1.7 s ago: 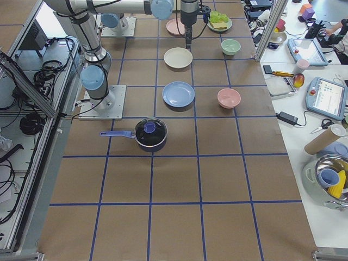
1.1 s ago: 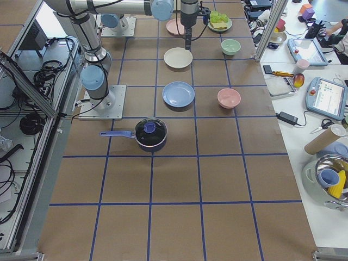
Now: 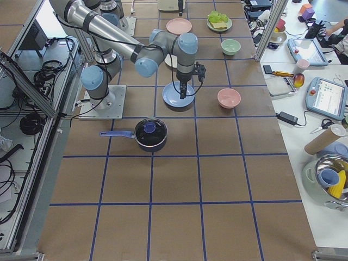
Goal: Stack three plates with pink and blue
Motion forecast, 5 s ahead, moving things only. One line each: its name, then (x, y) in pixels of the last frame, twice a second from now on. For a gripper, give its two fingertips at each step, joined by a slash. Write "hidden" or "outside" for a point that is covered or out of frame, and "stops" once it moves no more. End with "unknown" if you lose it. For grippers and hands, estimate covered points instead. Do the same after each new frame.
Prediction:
blue plate: (178, 94) (178, 94) (178, 94) (178, 94) (178, 94) (179, 93) (181, 90) (182, 87) stops
pink plate: (179, 26) (179, 26) (179, 26) (179, 26) (179, 26) (179, 26) (180, 25) (181, 25) (184, 26) (187, 30) (183, 35)
robot's left gripper: (181, 8)/(181, 15) (181, 20)/(180, 26) (180, 27)/(179, 31) (180, 28)/(180, 32) (180, 30)/(179, 34) (179, 32)/(179, 35) (179, 33)/(179, 34) (179, 32)/(179, 32) (181, 31)/(181, 32) (182, 37)/(182, 37) (178, 44)/(178, 45)
robot's right gripper: (182, 85)/(182, 98) (180, 97)/(180, 110) (179, 98)/(179, 111) (178, 101)/(178, 111) (178, 106)/(178, 107) (178, 103)/(178, 104) (183, 99)/(183, 100) (184, 98)/(184, 99) (185, 95)/(185, 96) stops

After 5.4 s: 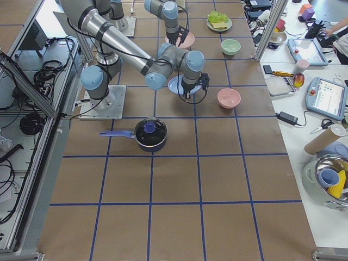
blue plate: (184, 85) (183, 86) (183, 86) (183, 86) (182, 86) (182, 86) (182, 86) (182, 85) (182, 78) (182, 70) (182, 64)
pink plate: (180, 39) (179, 44) (178, 49) (177, 51) (178, 53) (178, 54) (178, 56) stops
robot's left gripper: (175, 47)/(174, 48) (173, 54)/(173, 54) (173, 59)/(173, 60) (174, 64)/(174, 64) (174, 63)/(174, 64) (174, 64)/(174, 65) (175, 60)/(173, 67) (177, 49)/(174, 60) (186, 30)/(182, 41) (194, 10)/(190, 20) outside/(193, 5)
robot's right gripper: (185, 95)/(185, 96) (185, 95)/(185, 96) (185, 96)/(185, 97) (184, 96)/(184, 97) (184, 96)/(184, 97) (184, 96)/(184, 97) (184, 96)/(184, 97) (182, 95)/(182, 96) (180, 89)/(180, 90) (181, 82)/(181, 83) (182, 71)/(182, 72)

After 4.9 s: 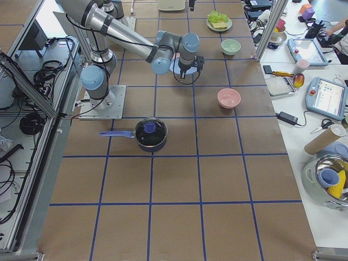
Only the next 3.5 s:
blue plate: (183, 65) (181, 59) (179, 53) stops
robot's left gripper: outside/(193, 9) outside outside outside outside outside stops
robot's right gripper: (182, 75)/(182, 75) (180, 64)/(180, 65) (178, 61)/(178, 61) (177, 60)/(177, 61) (182, 57)/(181, 62) (192, 51)/(191, 63) (198, 48)/(200, 59) (190, 33)/(192, 44)

